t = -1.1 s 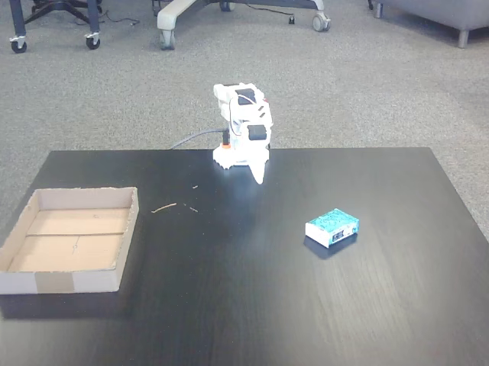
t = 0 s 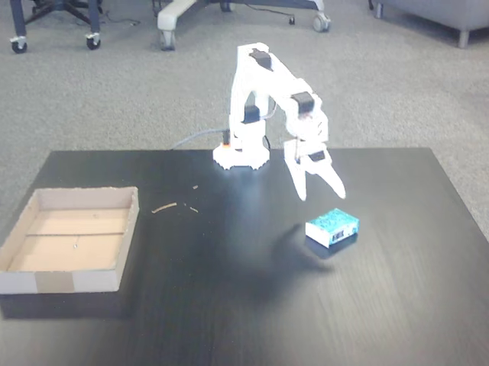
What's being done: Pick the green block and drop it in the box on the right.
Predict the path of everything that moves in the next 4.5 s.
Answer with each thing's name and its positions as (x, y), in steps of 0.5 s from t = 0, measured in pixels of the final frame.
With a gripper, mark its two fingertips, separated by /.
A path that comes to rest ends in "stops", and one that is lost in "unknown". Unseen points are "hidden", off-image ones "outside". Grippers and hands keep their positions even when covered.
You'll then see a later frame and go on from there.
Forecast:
small teal-green box: (332, 228) (332, 229) (309, 213) (152, 151) (61, 197) (42, 245) stops
white robot gripper: (303, 200)/(343, 197) (312, 223)/(355, 236) (298, 205)/(325, 224) (154, 156)/(149, 160) (81, 178)/(62, 175) (120, 165)/(101, 154) (181, 151)/(169, 139) (228, 173)/(224, 167) (249, 183)/(249, 180) (251, 184)/(251, 181)

